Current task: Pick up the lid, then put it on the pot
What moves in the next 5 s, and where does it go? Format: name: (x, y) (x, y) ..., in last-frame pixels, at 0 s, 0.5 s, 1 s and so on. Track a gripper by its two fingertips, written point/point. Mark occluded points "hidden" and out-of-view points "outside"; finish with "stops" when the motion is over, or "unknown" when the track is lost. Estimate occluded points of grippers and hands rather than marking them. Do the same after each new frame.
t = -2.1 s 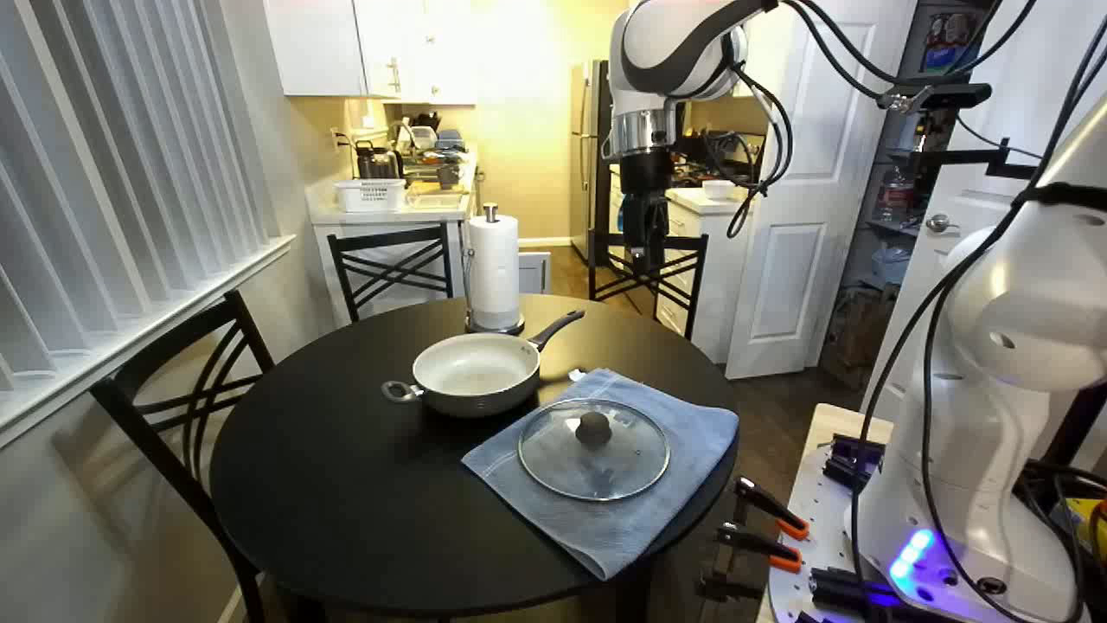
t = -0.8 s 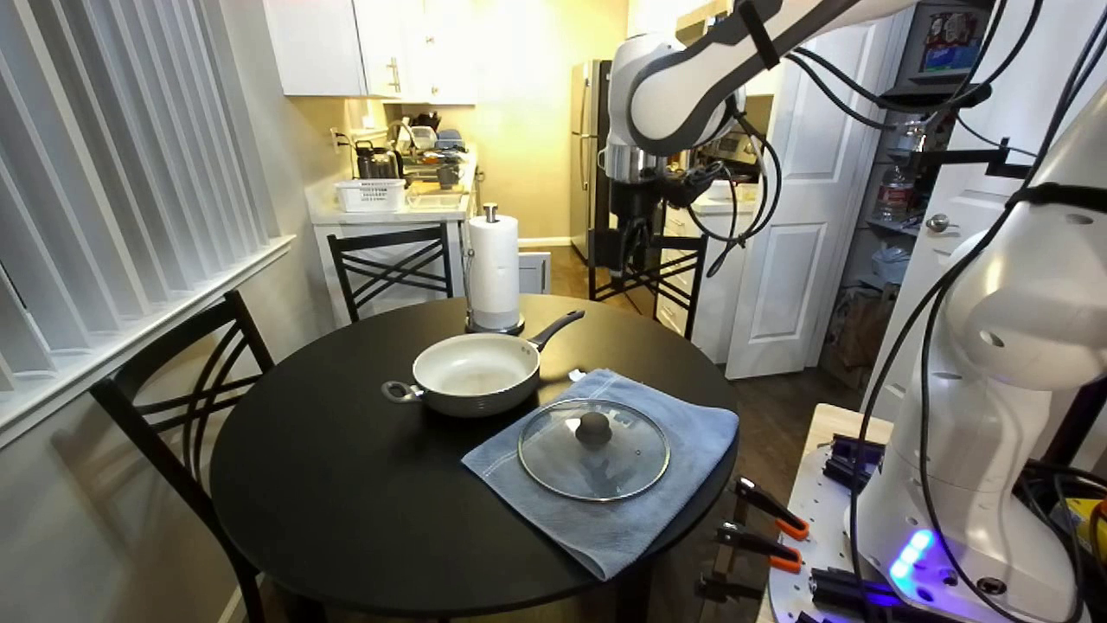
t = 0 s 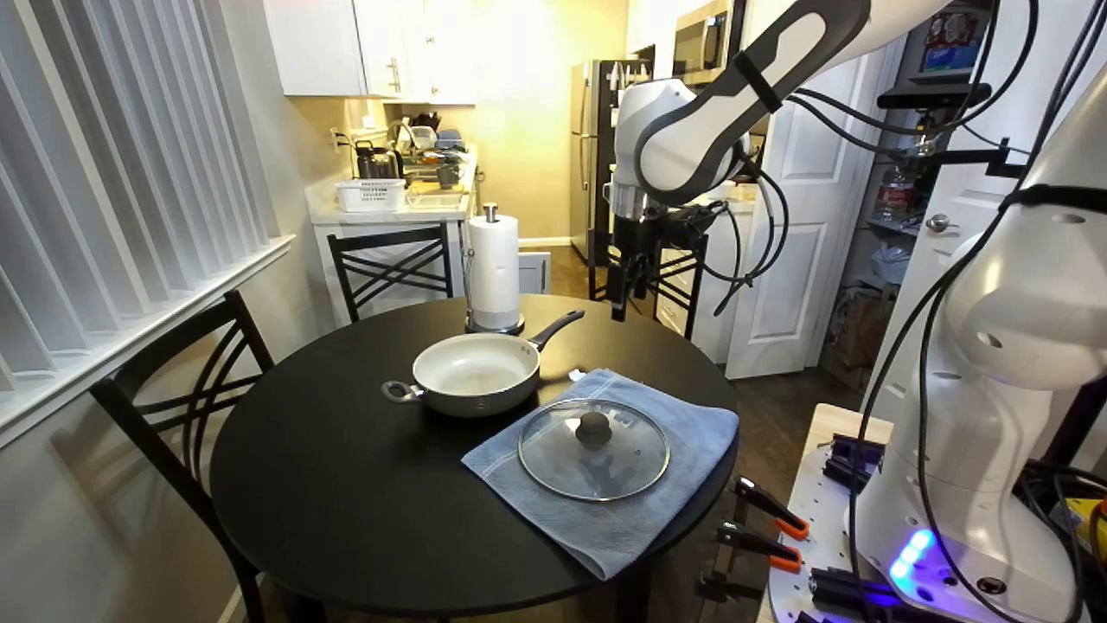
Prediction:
gripper: (639, 299)/(619, 319) (639, 301)/(620, 322) (623, 345)/(608, 372) (605, 383)/(590, 411) (595, 406)/(581, 436) (596, 410)/(583, 439) (602, 410)/(590, 440) (604, 409)/(596, 440) (605, 411)/(598, 442) (602, 414)/(596, 444) (600, 421)/(596, 440)

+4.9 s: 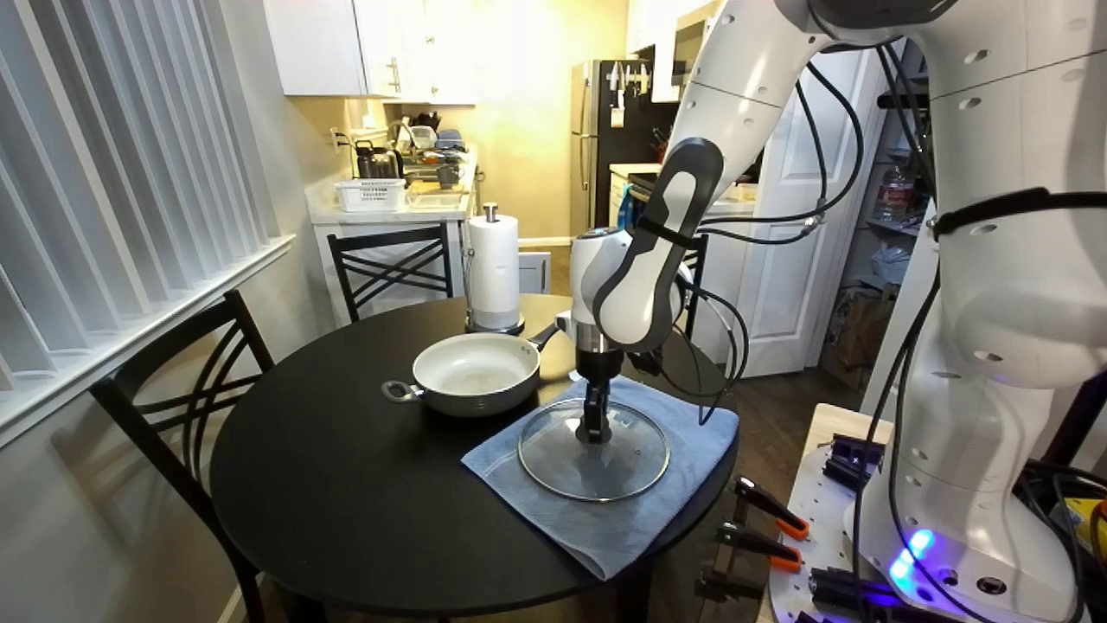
glass lid with dark knob: (593, 448) (593, 443) (591, 415) (574, 377) (519, 352) (492, 340) (492, 322) (491, 327) (484, 341) (478, 354) (471, 359)
gripper: (600, 421)/(595, 441) (600, 418)/(596, 436) (600, 389)/(597, 408) (584, 349)/(581, 368) (520, 318)/(513, 338) (500, 317)/(490, 334) (503, 287)/(492, 301) (500, 307)/(489, 320) (492, 320)/(480, 332) (489, 332)/(477, 344) (481, 341)/(468, 352)

